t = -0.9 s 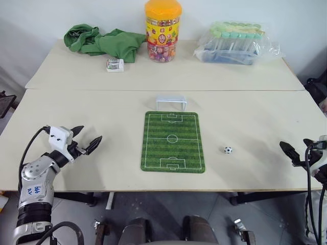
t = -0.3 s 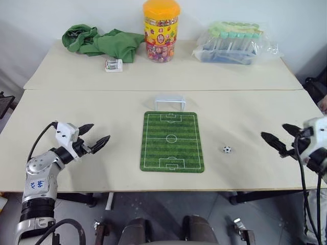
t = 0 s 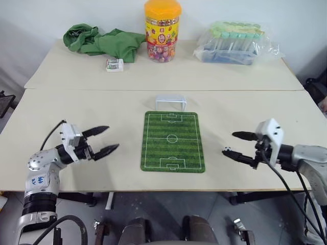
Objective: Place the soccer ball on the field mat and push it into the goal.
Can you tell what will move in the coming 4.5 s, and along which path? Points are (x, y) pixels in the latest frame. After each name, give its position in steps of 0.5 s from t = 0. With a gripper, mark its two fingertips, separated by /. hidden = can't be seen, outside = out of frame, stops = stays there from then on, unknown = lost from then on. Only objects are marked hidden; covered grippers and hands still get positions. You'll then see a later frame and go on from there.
small black and white soccer ball: (228, 150) (228, 150) (207, 146) (177, 155) (167, 163) (168, 163) (168, 163) (168, 158) (169, 128) (170, 101)
left gripper: (109, 127)/(120, 144) (111, 137)/(119, 156) (112, 145)/(117, 166) (110, 149)/(114, 172) (107, 152)/(111, 176) (101, 154)/(106, 178) (96, 155)/(101, 179) (84, 150)/(91, 174) (86, 137)/(95, 161) (91, 127)/(101, 148)
right gripper: (222, 152)/(232, 134) (221, 153)/(226, 141) (202, 150)/(203, 141) (173, 159)/(172, 151) (165, 169)/(163, 161) (166, 171)/(165, 164) (168, 174)/(166, 167) (164, 168)/(164, 166) (174, 129)/(174, 126) (198, 116)/(199, 112)

